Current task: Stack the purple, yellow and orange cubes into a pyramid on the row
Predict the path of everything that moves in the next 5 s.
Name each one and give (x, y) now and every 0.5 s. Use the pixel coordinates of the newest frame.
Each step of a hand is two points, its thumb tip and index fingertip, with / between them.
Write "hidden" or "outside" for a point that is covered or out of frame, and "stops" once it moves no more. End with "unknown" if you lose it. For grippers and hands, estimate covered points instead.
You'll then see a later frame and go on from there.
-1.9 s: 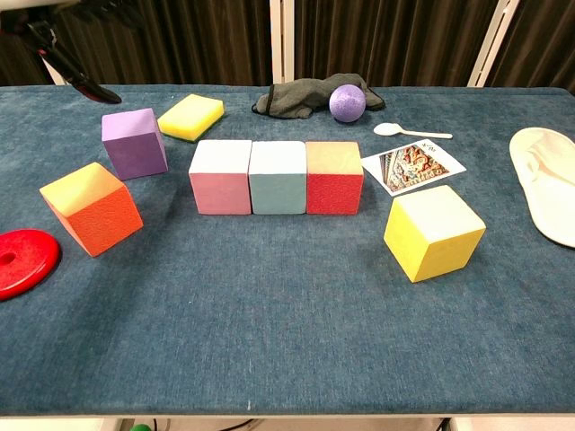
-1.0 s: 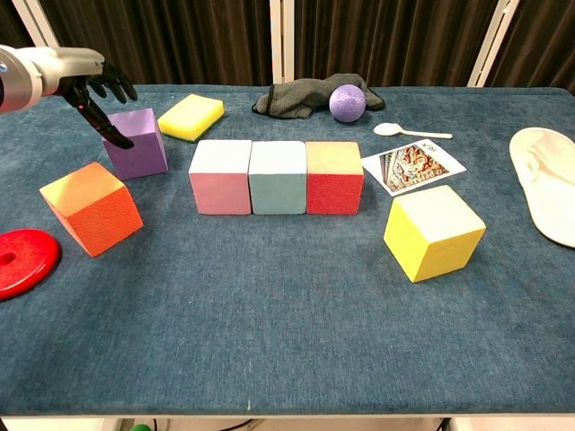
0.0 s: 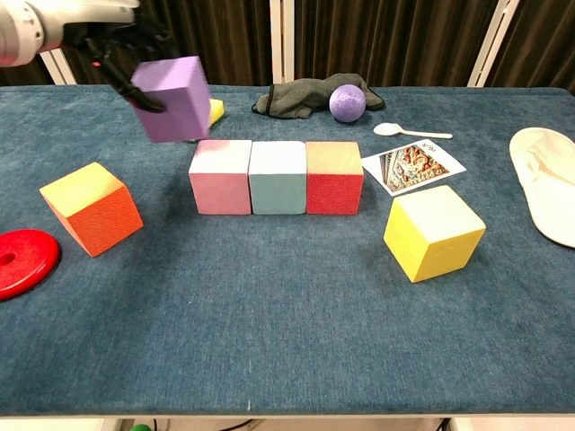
purple cube: (172, 100) (216, 112) (242, 125) (245, 130) (245, 130) (249, 129) (247, 129) stops
left robot hand: (164, 109)/(176, 63) (212, 121)/(222, 74) (240, 134)/(249, 85) (245, 139)/(253, 91) (245, 140)/(253, 92) (249, 138)/(254, 91) (247, 139)/(252, 91) (243, 140)/(251, 92) (245, 142)/(252, 90) (242, 123)/(249, 63) (184, 78)/(186, 14)

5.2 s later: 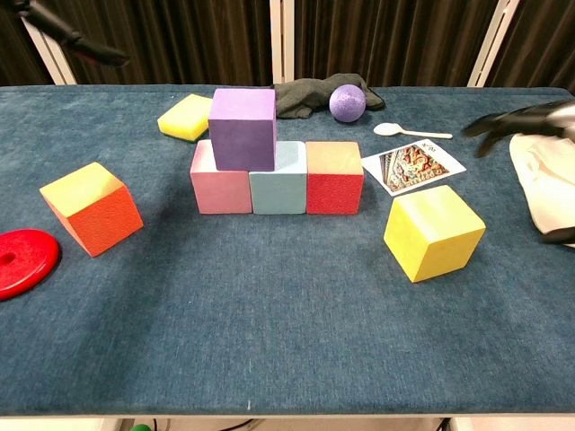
yellow cube: (433, 233) (433, 233) (428, 159) (381, 116) (319, 104) (318, 117) (314, 125) (312, 130) stops
left robot hand: (127, 60)/(121, 0) (104, 95)/(113, 16) (89, 106)/(99, 23) (74, 111)/(83, 27) (57, 116)/(66, 33) (59, 122)/(68, 41) (62, 126)/(71, 45) (62, 129)/(71, 49) (62, 131)/(71, 51) stops
right robot hand: (542, 238)/(464, 133) (485, 254)/(411, 172) (457, 174)/(416, 108) (402, 126)/(373, 69) (333, 107)/(314, 61) (329, 120)/(310, 75) (325, 130)/(306, 85) (323, 134)/(304, 89) (321, 136)/(303, 91) (320, 140)/(299, 91) (333, 136)/(304, 71)

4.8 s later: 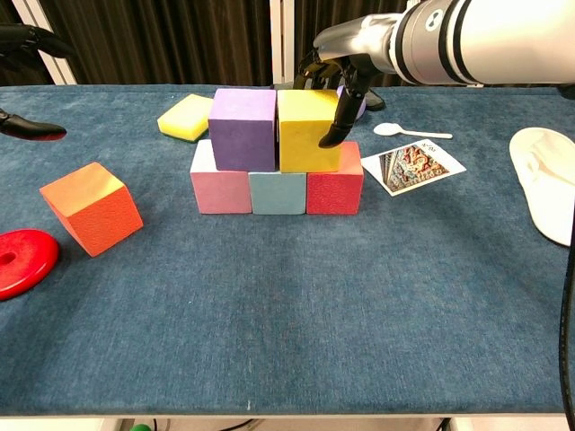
left robot hand: (66, 132)/(75, 54) (61, 134)/(68, 57) (60, 134)/(68, 57) (58, 136)/(67, 60) (59, 145)/(69, 69) (63, 146)/(73, 72) (63, 151)/(74, 77) (47, 176)/(80, 96) (33, 200)/(84, 117) (34, 215)/(97, 139) (49, 222)/(115, 156)
right robot hand: (321, 145)/(296, 90) (347, 127)/(313, 49) (372, 121)/(345, 47) (342, 135)/(314, 66) (345, 136)/(316, 64) (351, 120)/(323, 51) (336, 119)/(301, 49) (400, 98)/(373, 24) (463, 85)/(445, 9) outside outside

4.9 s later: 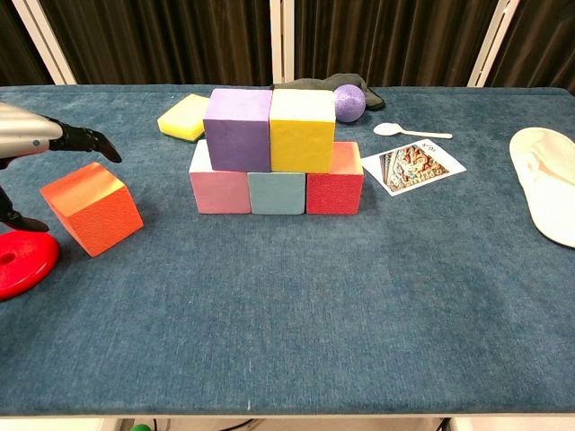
orange cube: (93, 208) (82, 178) (89, 92) (153, 27) (237, 27) (252, 51) (251, 65) (250, 69) (247, 62) (247, 45) (257, 48)
left robot hand: (48, 228)/(119, 161) (55, 195)/(99, 135) (68, 110)/(97, 50) (141, 36)/(161, 0) (233, 32)/(245, 0) (249, 62)/(260, 10) (243, 68)/(269, 5) (236, 75)/(277, 15) (238, 69)/(267, 17) (247, 46)/(256, 5) (260, 52)/(262, 8)

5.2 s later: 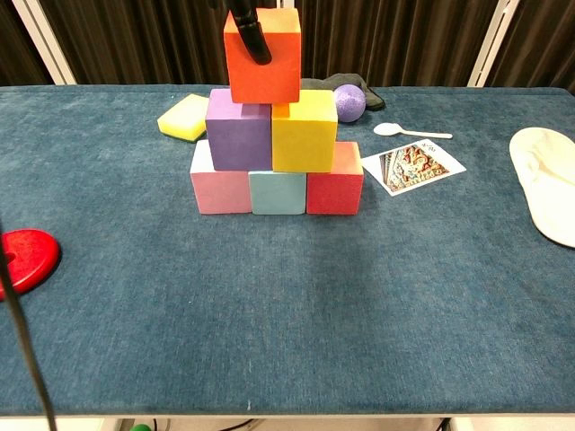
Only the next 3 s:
orange cube: (263, 56) (261, 64) (268, 70) stops
left robot hand: (266, 62)/(268, 13) (264, 71)/(265, 21) (271, 77)/(272, 26) (271, 80)/(273, 28) (266, 86)/(279, 26) (252, 55)/(270, 8) outside

